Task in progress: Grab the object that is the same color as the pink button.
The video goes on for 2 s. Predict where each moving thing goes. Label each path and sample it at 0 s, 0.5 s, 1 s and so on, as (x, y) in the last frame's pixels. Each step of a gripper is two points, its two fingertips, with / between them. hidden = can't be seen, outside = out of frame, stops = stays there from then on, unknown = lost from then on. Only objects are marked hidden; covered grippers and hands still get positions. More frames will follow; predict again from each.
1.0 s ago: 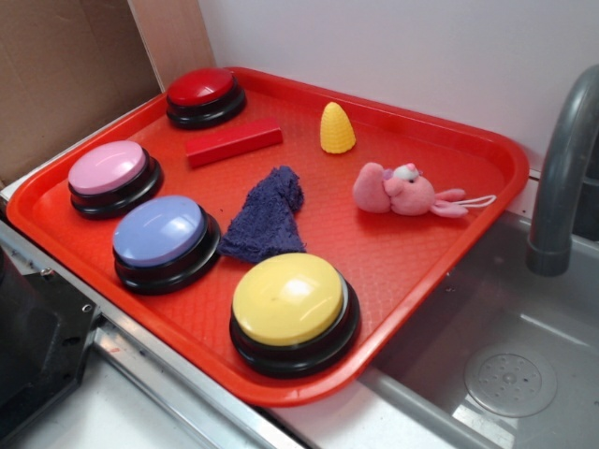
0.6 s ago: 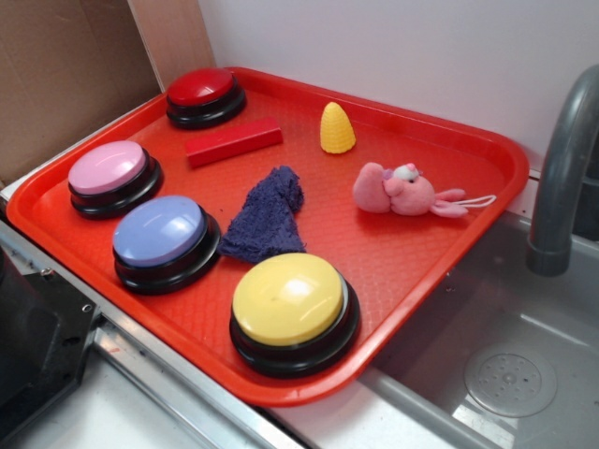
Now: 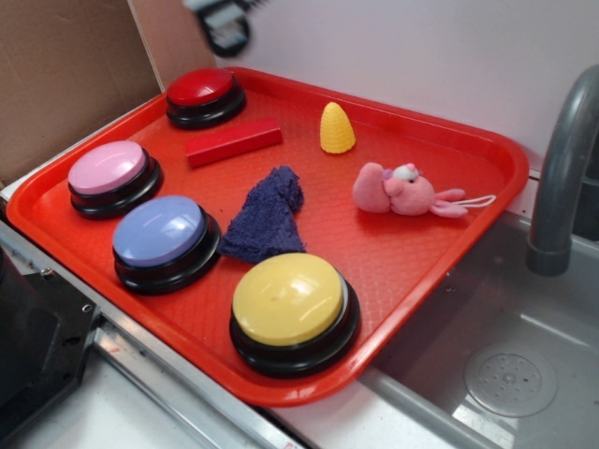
pink plush bunny: (408, 192) (408, 192) (408, 192) (404, 188) (387, 182)
robot's right gripper: (227, 2)/(240, 42) (351, 124)/(354, 176) (385, 168)/(390, 219) (398, 189)/(402, 229) (377, 190)/(383, 216)

